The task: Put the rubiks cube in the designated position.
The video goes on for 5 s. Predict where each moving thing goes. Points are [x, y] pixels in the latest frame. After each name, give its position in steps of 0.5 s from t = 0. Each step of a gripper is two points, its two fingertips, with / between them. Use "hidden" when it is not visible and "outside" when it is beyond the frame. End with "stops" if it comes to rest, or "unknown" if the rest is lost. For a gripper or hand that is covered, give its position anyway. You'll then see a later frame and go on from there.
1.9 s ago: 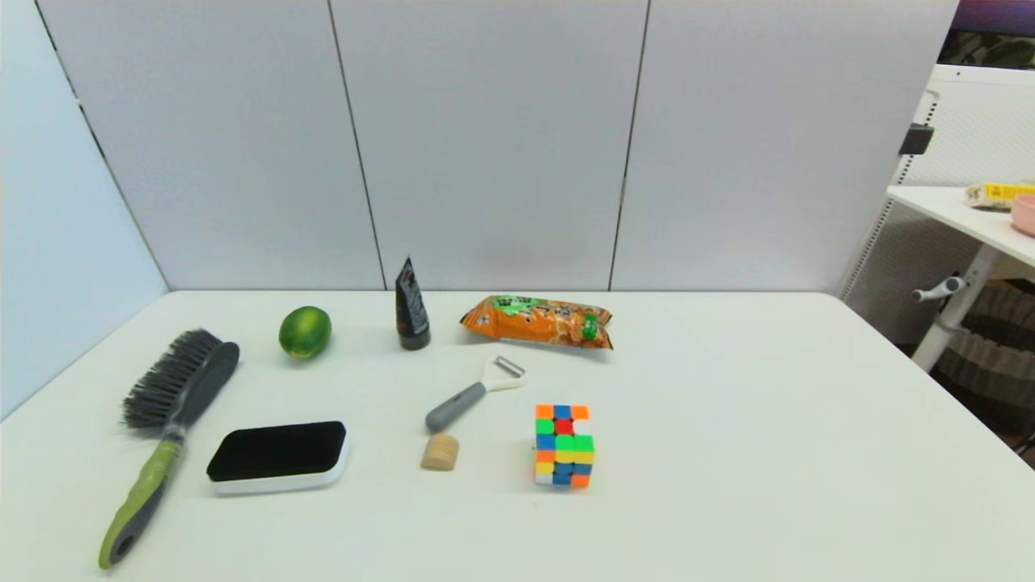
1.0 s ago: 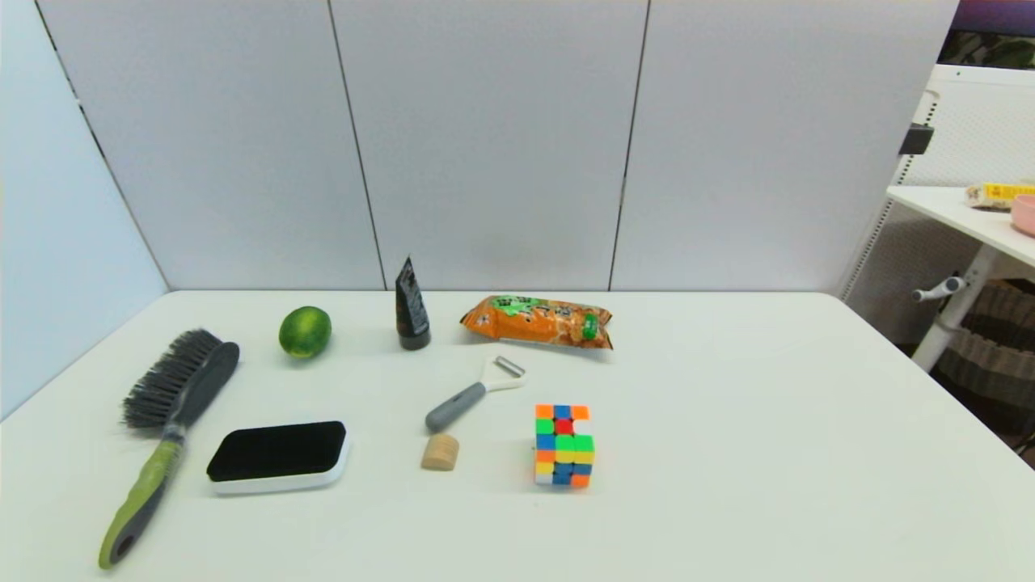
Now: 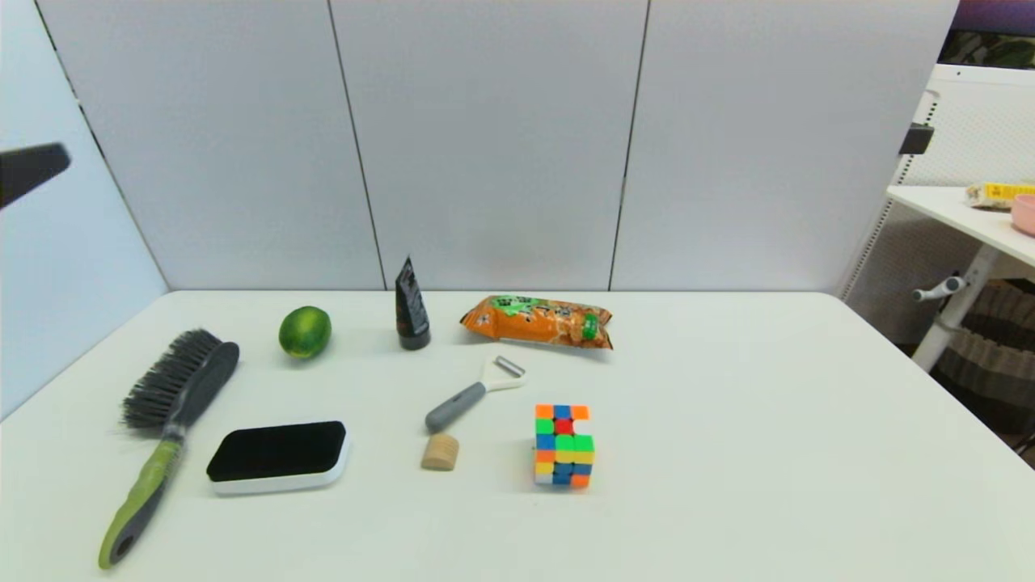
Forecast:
Rubik's cube: [564, 446] [564, 446] [564, 446] [564, 446] [564, 446] [564, 445] [564, 445] [563, 440] [561, 425] [451, 330] [334, 251]
robot's left gripper: outside/[46, 157] [302, 142]/[360, 180] [470, 273]/[491, 340] [519, 355]/[540, 433] [549, 395]/[567, 476] [563, 400]/[580, 479] [565, 408]/[582, 486] [574, 416]/[589, 488] [580, 417]/[590, 461] [539, 332]/[554, 372] [339, 235]/[363, 262]

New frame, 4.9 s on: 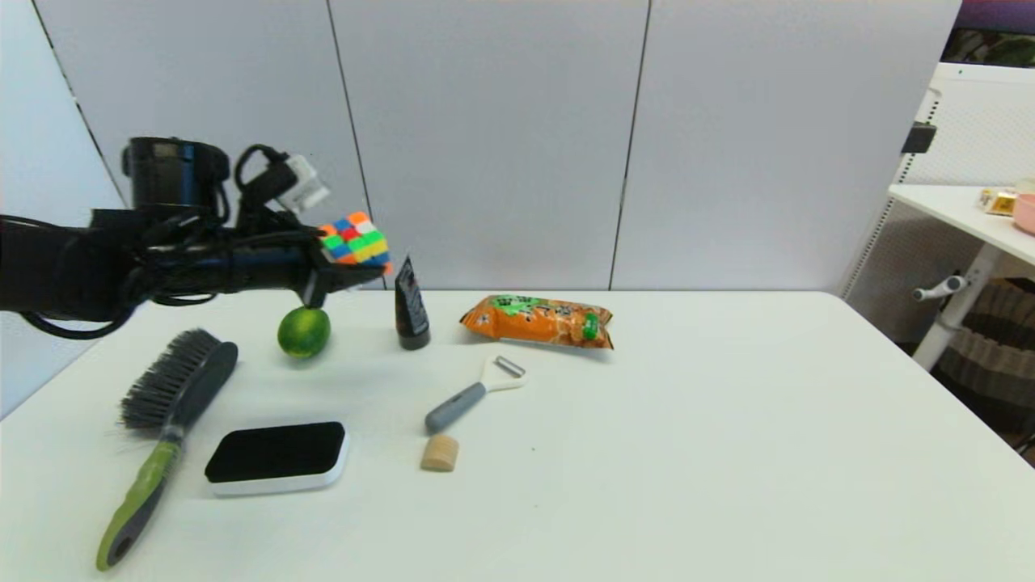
Rubik's cube: [356, 247] [191, 272] [108, 306] [119, 339] [127, 366] stops
robot's left gripper: [373, 243]/[395, 270] [141, 246]/[183, 257] [92, 305]/[139, 308] [101, 337]/[147, 338] [104, 356]/[159, 356] [58, 290]/[134, 295] outside/[34, 180] outside/[78, 255] outside/[71, 504] outside outside

